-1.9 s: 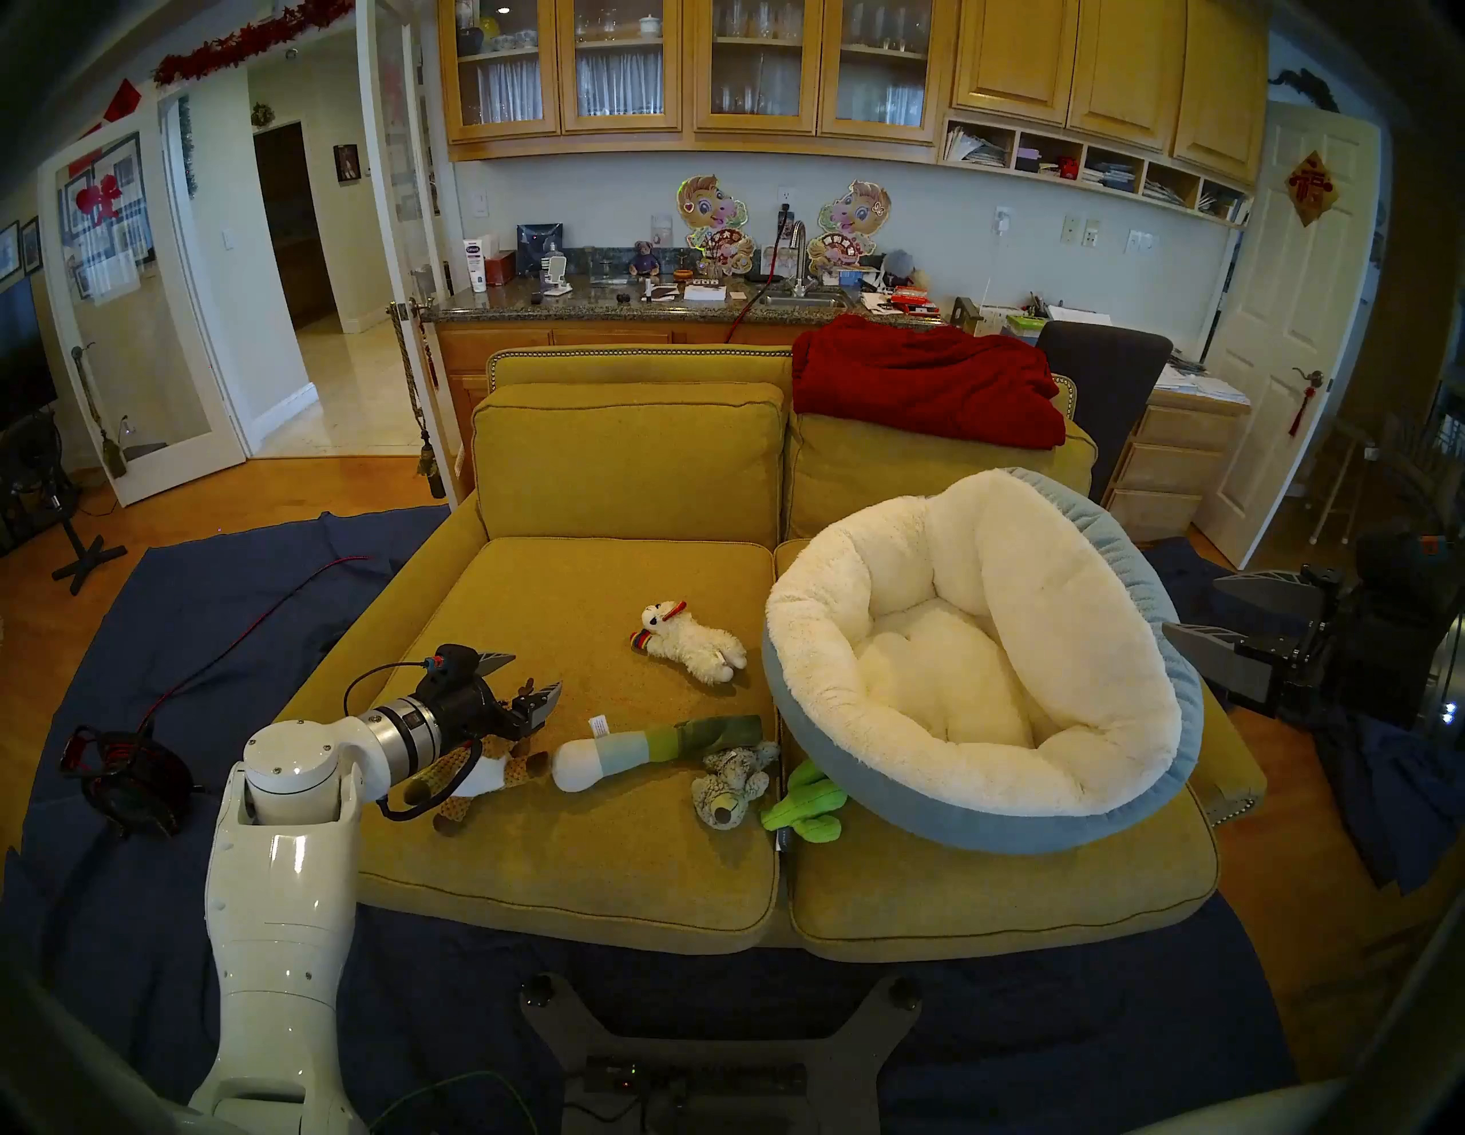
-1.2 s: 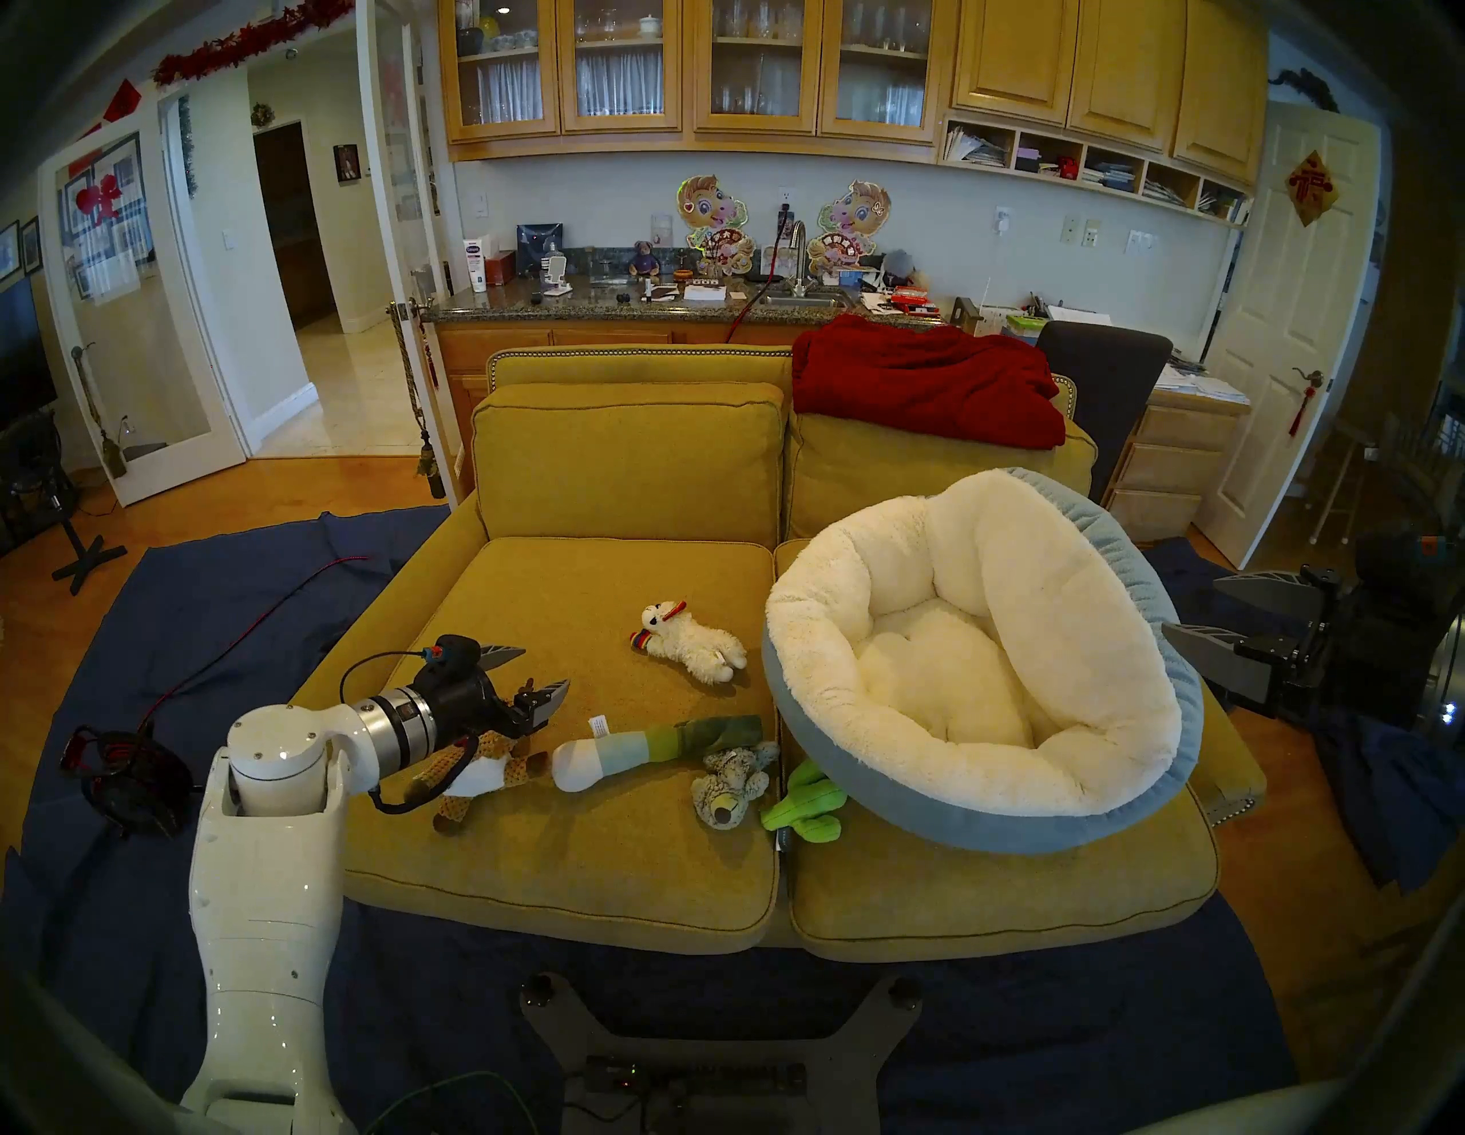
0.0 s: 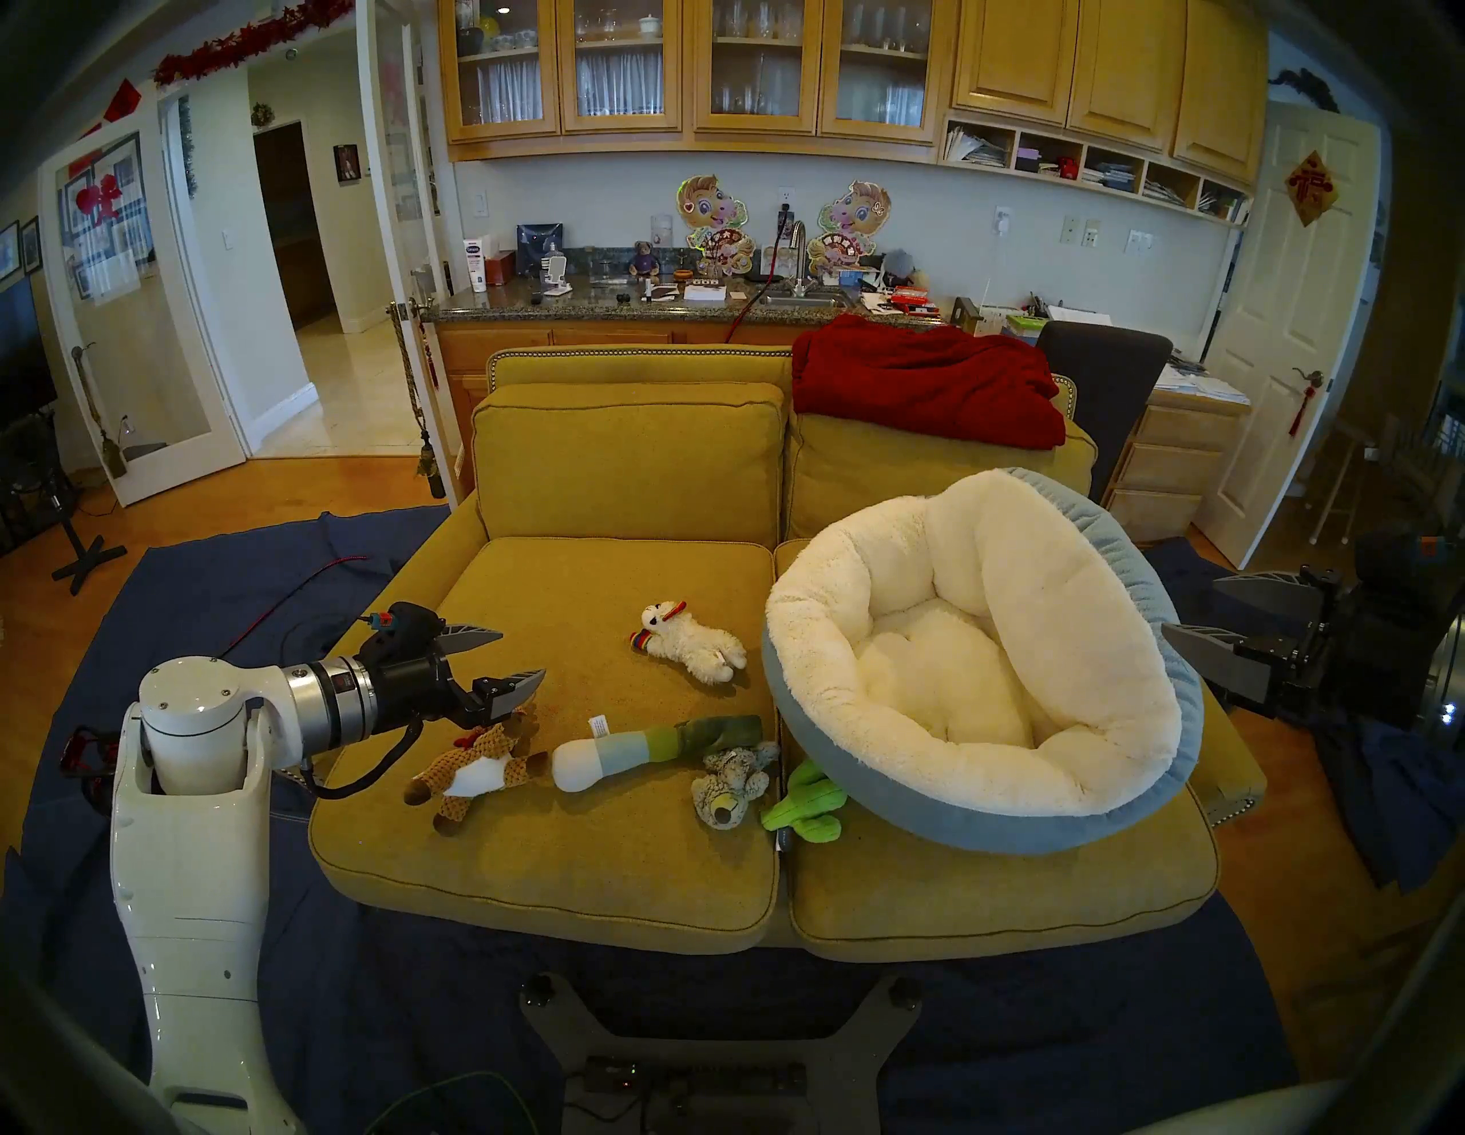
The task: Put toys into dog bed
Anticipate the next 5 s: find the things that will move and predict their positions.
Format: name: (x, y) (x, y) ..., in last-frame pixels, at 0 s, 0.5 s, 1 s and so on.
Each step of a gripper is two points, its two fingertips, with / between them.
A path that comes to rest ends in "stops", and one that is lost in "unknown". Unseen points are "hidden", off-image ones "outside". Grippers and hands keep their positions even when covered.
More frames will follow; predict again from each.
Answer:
brown reindeer plush toy: (478, 760) (478, 760) (478, 760) (478, 760) (478, 760) (478, 760) (480, 760) (482, 760) (475, 731) (455, 659) (533, 570)
robot's left gripper: (469, 641)/(511, 678) (460, 643)/(502, 683) (442, 676)/(483, 716) (444, 698)/(486, 739) (433, 720)/(475, 763) (426, 743)/(466, 789) (417, 752)/(457, 796) (438, 747)/(478, 790) (448, 758)/(459, 770) (425, 663)/(427, 664) (501, 575)/(503, 577)

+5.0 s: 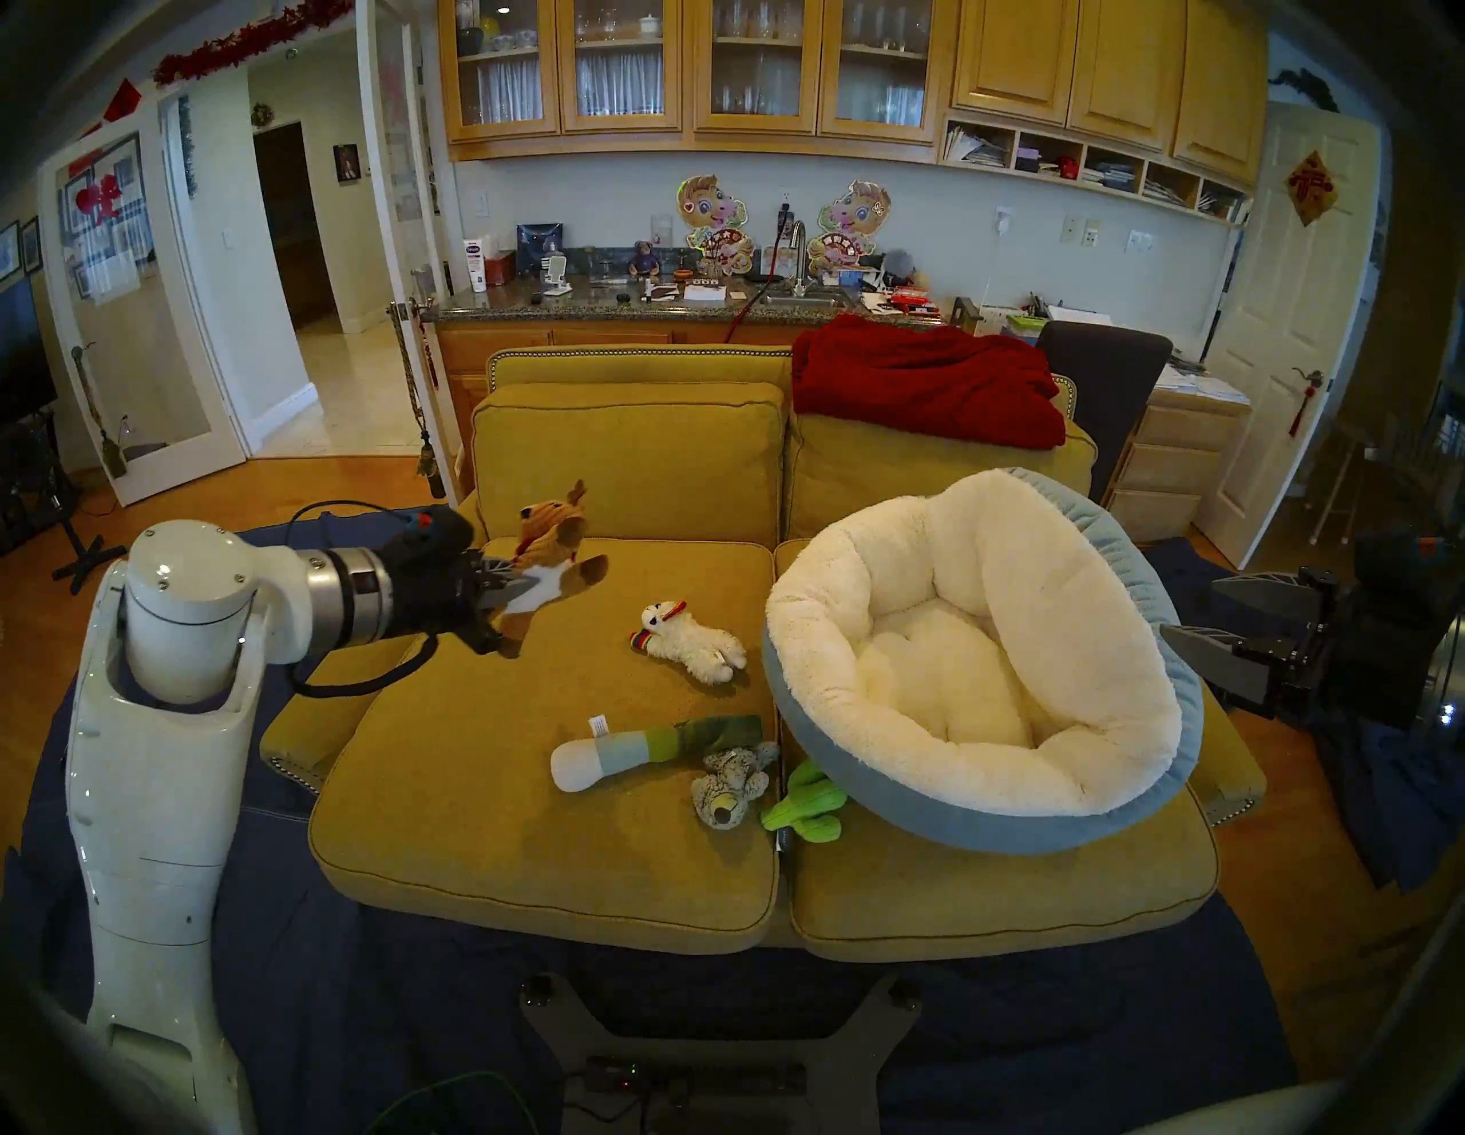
brown reindeer plush toy: (533, 570) (668, 540) (783, 556) (900, 600) (920, 606) (909, 626) (902, 638) stops
robot's left gripper: (501, 575)/(503, 577) (632, 550)/(634, 552) (753, 562)/(755, 564) (863, 606)/(864, 609) (877, 584)/(906, 624) (871, 532)/(910, 587) (799, 534)/(832, 593) (713, 557)/(740, 618) (652, 571)/(681, 627) (651, 647)/(674, 703) (629, 668)/(651, 720)

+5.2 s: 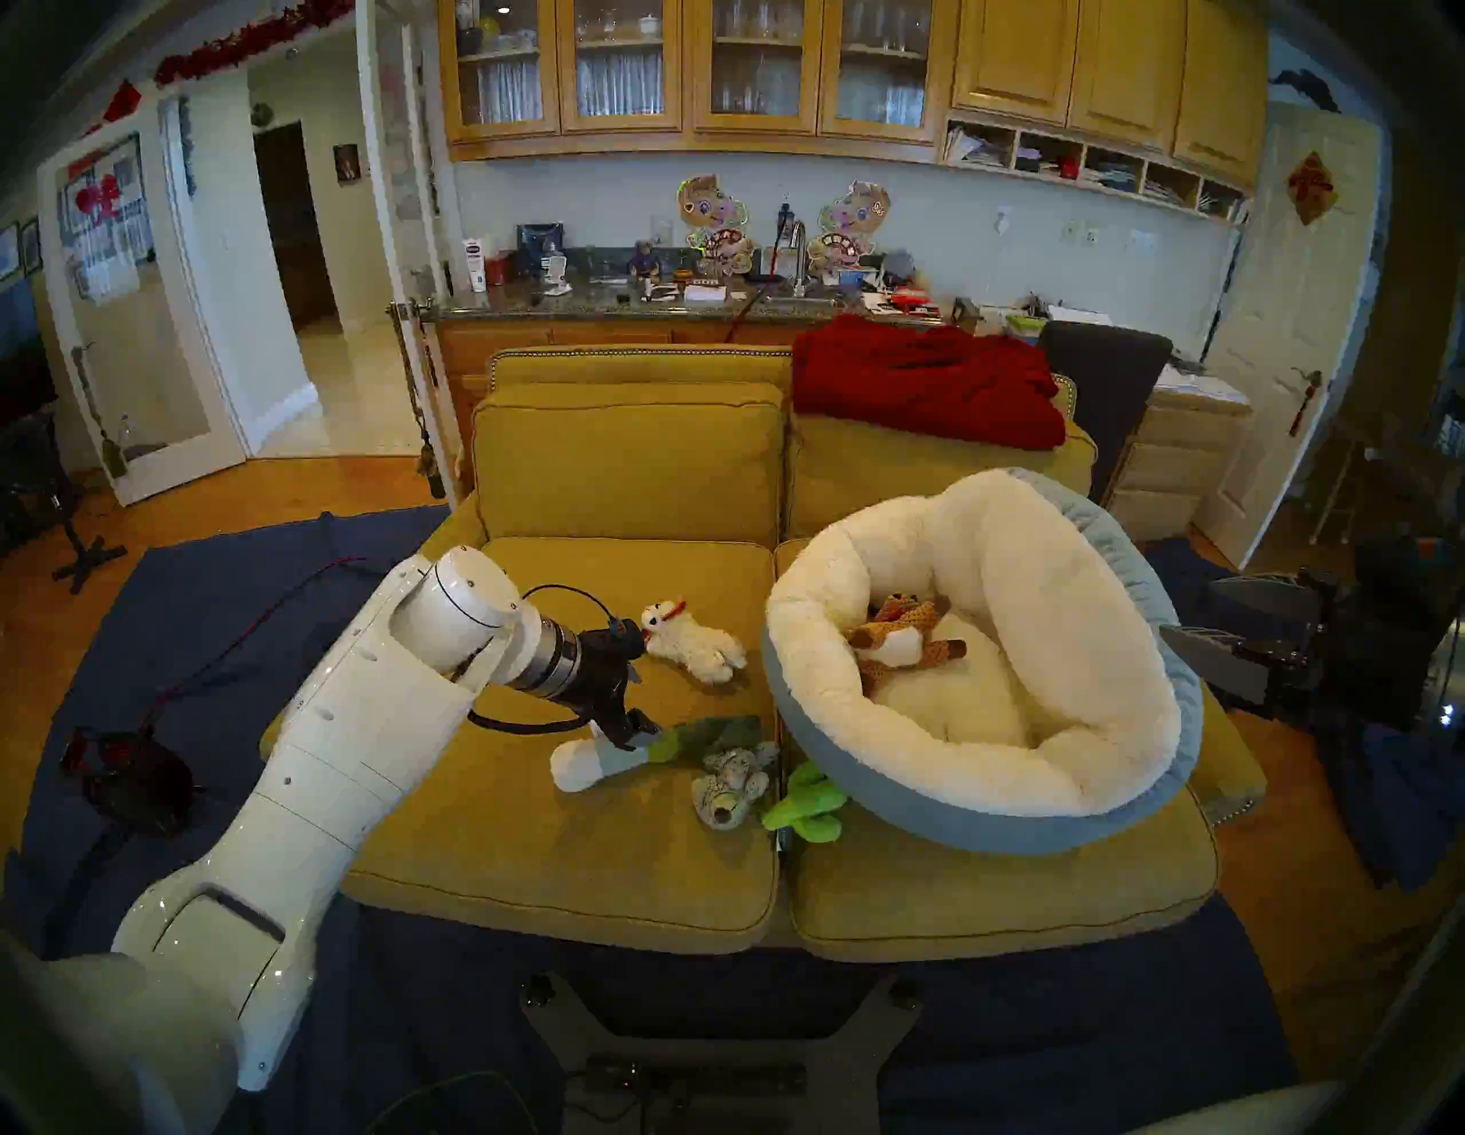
green and white leek plush toy: (650, 746) (650, 746) (650, 746) (659, 717) (665, 662) (698, 608) (782, 599) (867, 591) (920, 604) (924, 650) (929, 696)
robot's left gripper: (622, 671)/(645, 721) (634, 683)/(654, 736) (610, 706)/(630, 758) (622, 721)/(624, 727) (633, 646)/(636, 651) (632, 571)/(635, 576) (714, 540)/(717, 546) (822, 556)/(823, 563) (883, 567)/(885, 574) (911, 548)/(919, 600) (832, 525)/(855, 591)

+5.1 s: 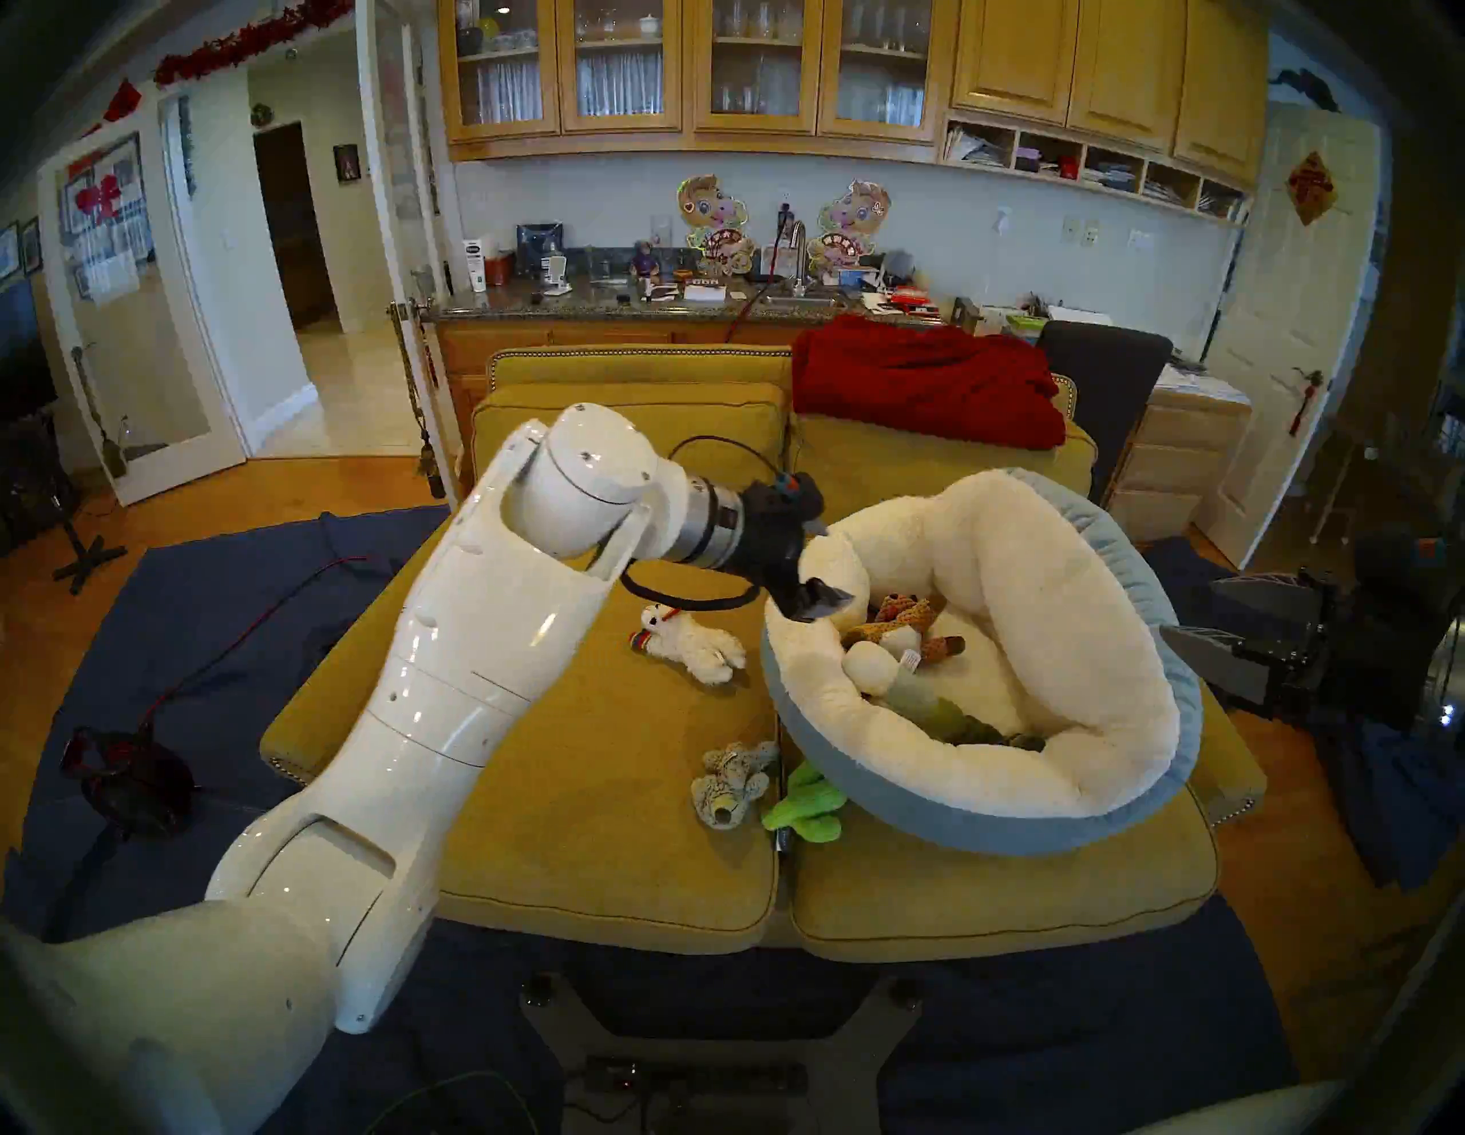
white lamb plush toy: (691, 643) (691, 643) (691, 643) (691, 643) (689, 643) (680, 643) (694, 627) (707, 579) (759, 515) (849, 498) (907, 539)
robot's left gripper: (800, 523)/(824, 586) (694, 528)/(726, 575) (665, 540)/(698, 580) (649, 558)/(682, 596) (647, 588)/(679, 625) (631, 613)/(661, 651) (658, 611)/(659, 613) (683, 540)/(683, 541) (724, 479)/(724, 481) (814, 416)/(815, 419) (896, 497)/(897, 500)

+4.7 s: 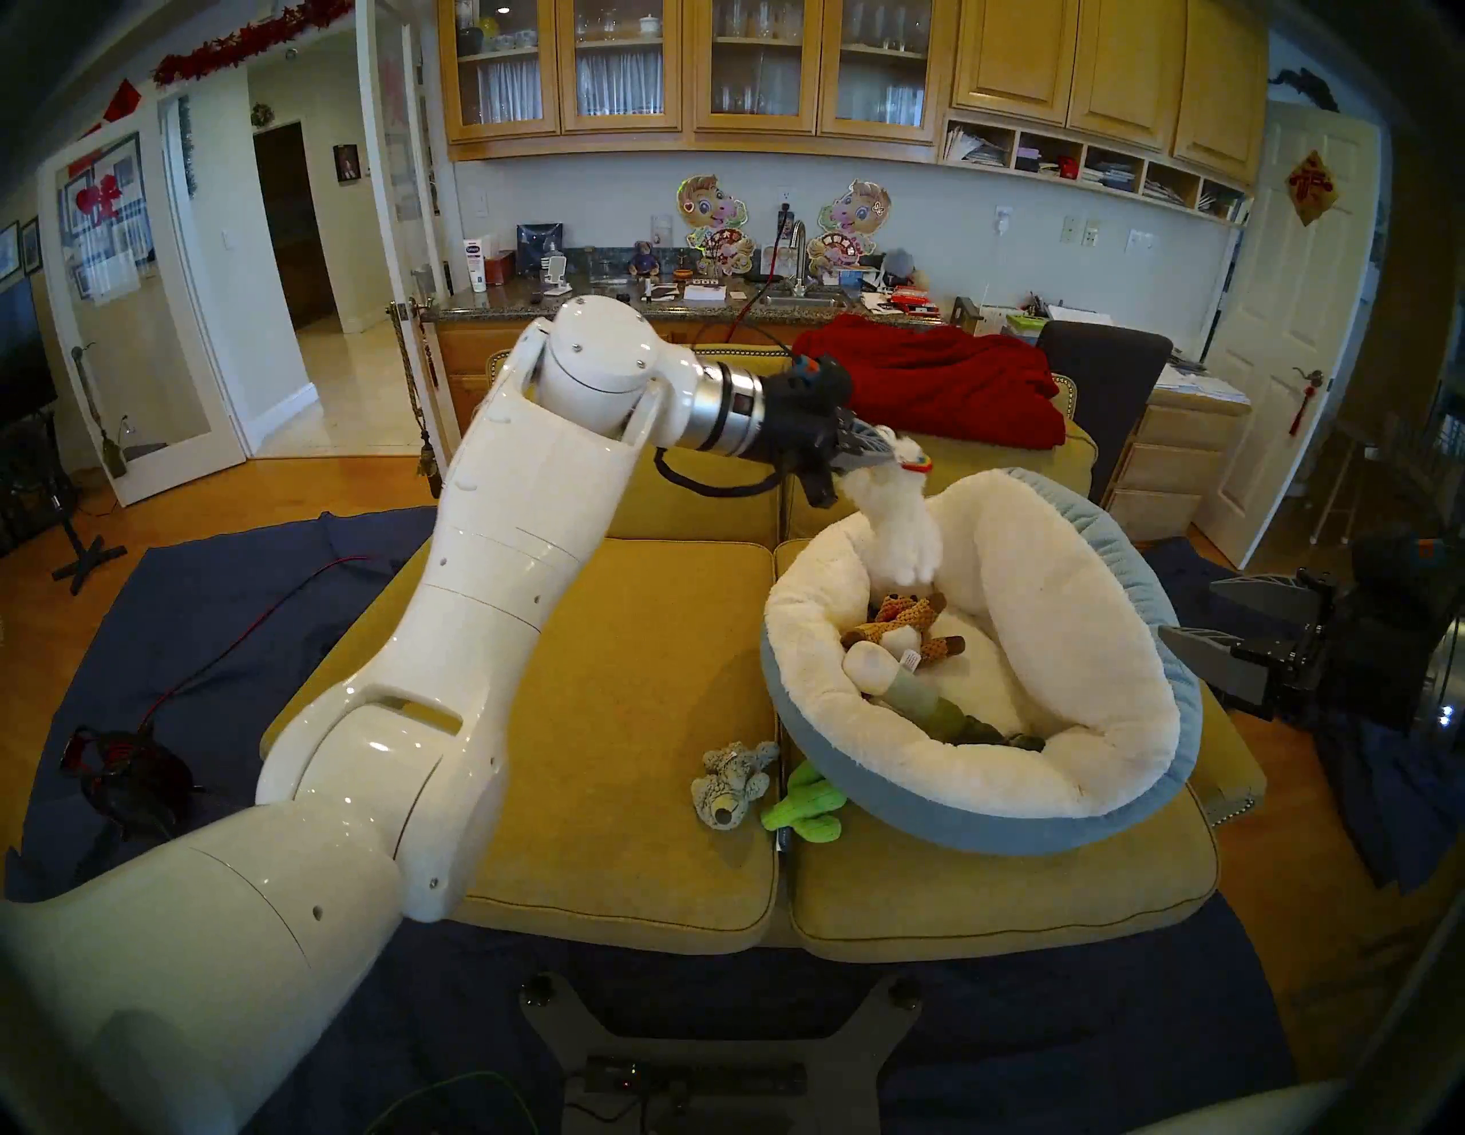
white lamb plush toy: (895, 503) (916, 563) (898, 600) (890, 616) stops
robot's left gripper: (862, 439)/(862, 441) (891, 504)/(892, 506) (879, 520)/(907, 571) (797, 515)/(827, 579) (680, 556)/(714, 618) (647, 656)/(676, 723) (656, 730)/(676, 801) (686, 720)/(710, 787) (696, 727)/(721, 788) (691, 734)/(717, 791) (684, 751)/(708, 806)

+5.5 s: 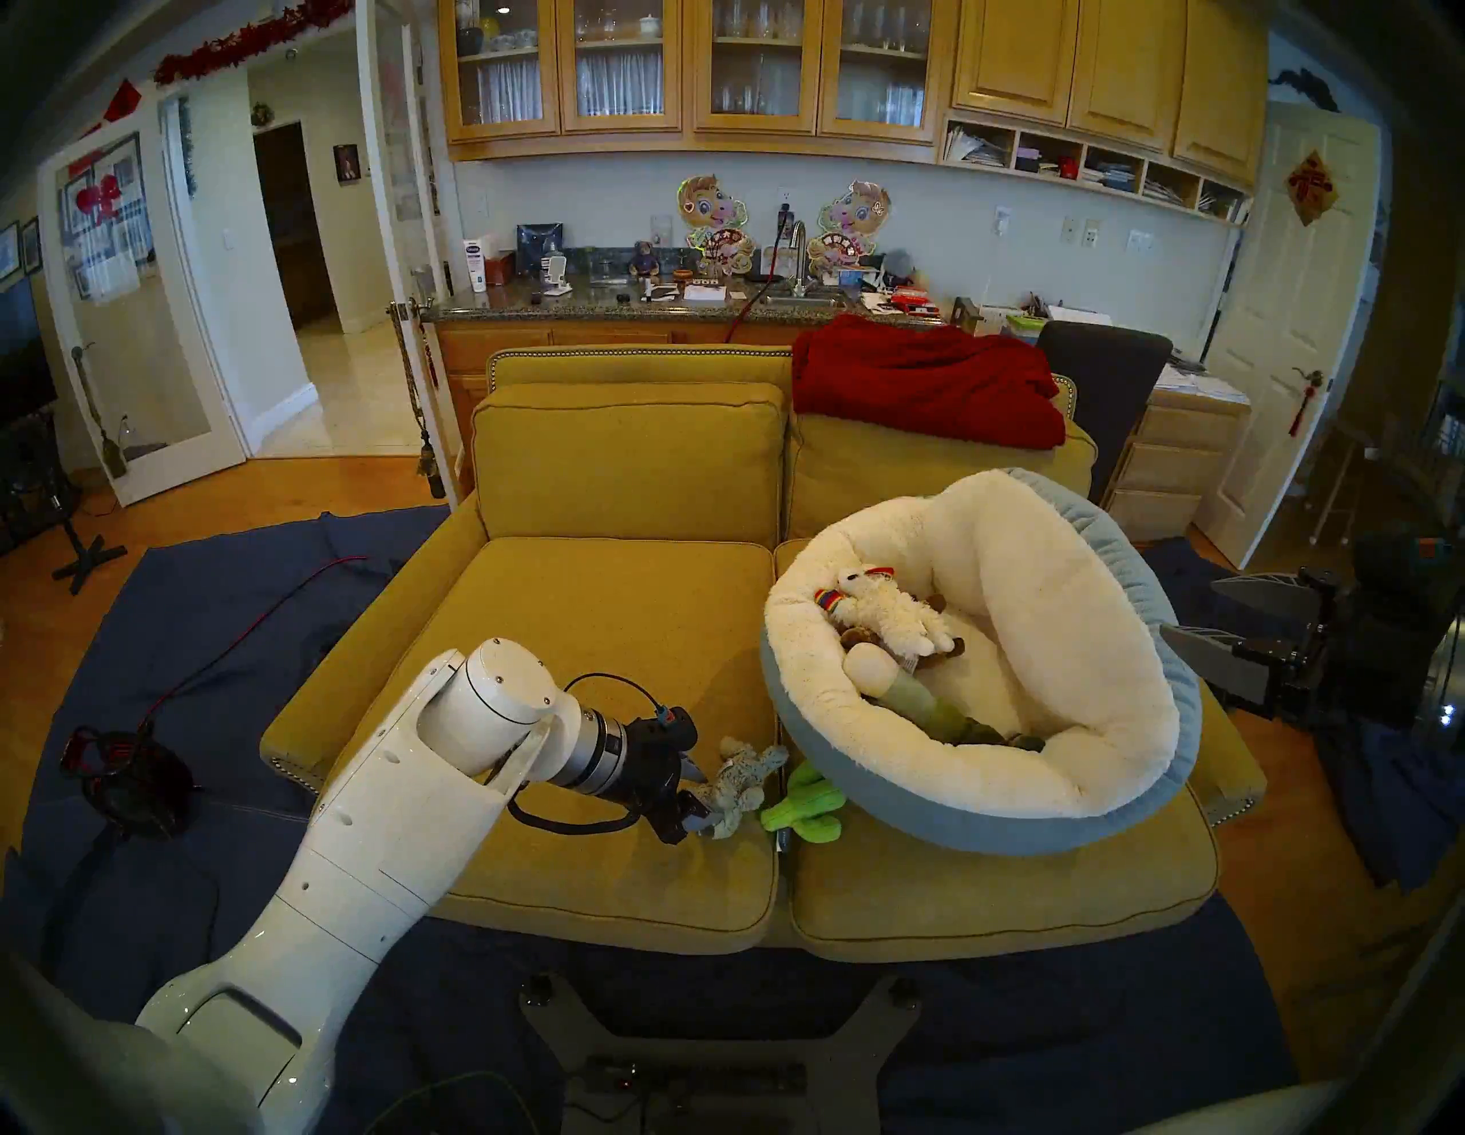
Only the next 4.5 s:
grey plush toy: (732, 787) (730, 783) (725, 756) (712, 706) (721, 622) (820, 556) (894, 574) (950, 617) (984, 681) (991, 693)
robot's left gripper: (683, 767)/(699, 808) (693, 786)/(694, 788) (694, 745)/(695, 748) (689, 699)/(690, 701) (686, 624)/(687, 626) (787, 542)/(789, 544) (872, 573)/(873, 575) (927, 598)/(929, 600) (887, 564)/(911, 628) (744, 595)/(766, 655)

